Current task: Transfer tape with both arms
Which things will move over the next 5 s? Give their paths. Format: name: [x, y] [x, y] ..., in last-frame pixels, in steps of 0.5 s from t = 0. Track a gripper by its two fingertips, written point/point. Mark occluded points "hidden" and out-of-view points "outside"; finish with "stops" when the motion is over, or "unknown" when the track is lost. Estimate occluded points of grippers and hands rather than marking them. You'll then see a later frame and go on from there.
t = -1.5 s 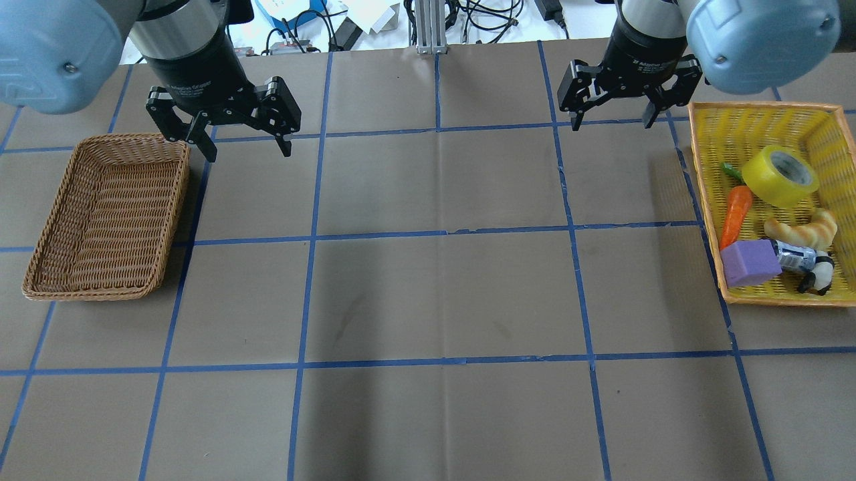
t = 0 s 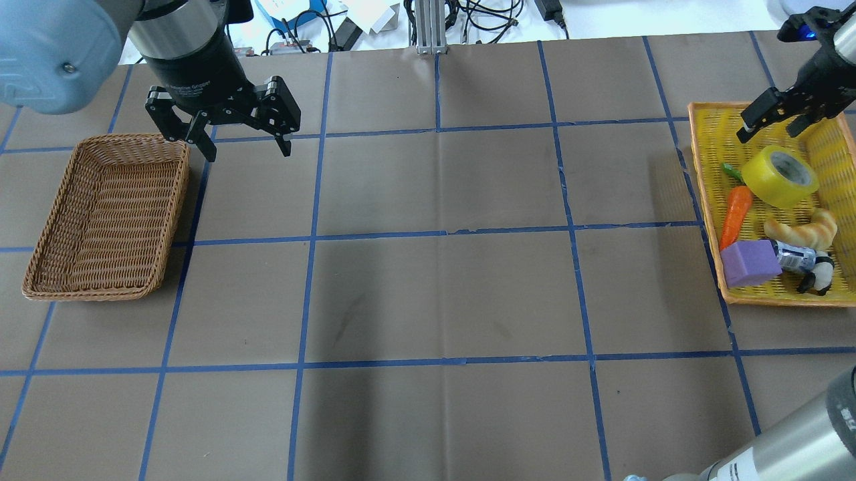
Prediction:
yellow tape roll: [780, 176] [785, 175] [796, 172] [807, 156] [744, 143] [583, 178] [519, 214] [456, 251] [443, 258] stops
robot's left gripper: [217, 156]/[286, 151] [217, 156]/[286, 151] [217, 157]/[286, 152] [217, 157]/[286, 152] [216, 156]/[284, 151] [216, 157]/[284, 152] [207, 155]/[273, 152] [221, 174]/[287, 165] [302, 200]/[361, 189] [377, 254]/[427, 247] [407, 262]/[444, 260]
robot's right gripper: [743, 137]/[790, 132] [748, 162]/[789, 156] [755, 174]/[781, 170] [783, 152]/[794, 150] [714, 133]/[727, 131] [545, 173]/[558, 173] [443, 221]/[455, 223] [449, 189]/[492, 194] [575, 125]/[632, 126] [622, 119]/[686, 117] [598, 133]/[665, 127]

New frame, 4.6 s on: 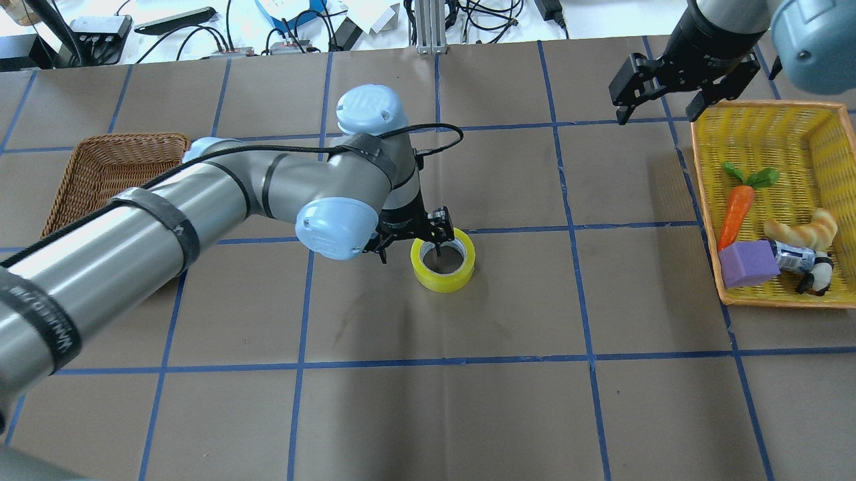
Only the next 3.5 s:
yellow tape roll: [443, 258] [441, 255] [422, 233] [260, 181] [133, 207] [113, 218] stops
robot's left gripper: [385, 258]/[434, 251] [409, 263]/[443, 261] [393, 236]/[405, 236] [226, 180]/[238, 179] [91, 200]/[102, 201] [71, 213]/[85, 214] [68, 187]/[117, 186] [132, 158]/[198, 150]
robot's right gripper: [621, 120]/[686, 117] [593, 136]/[661, 131] [589, 145]/[656, 138] stops

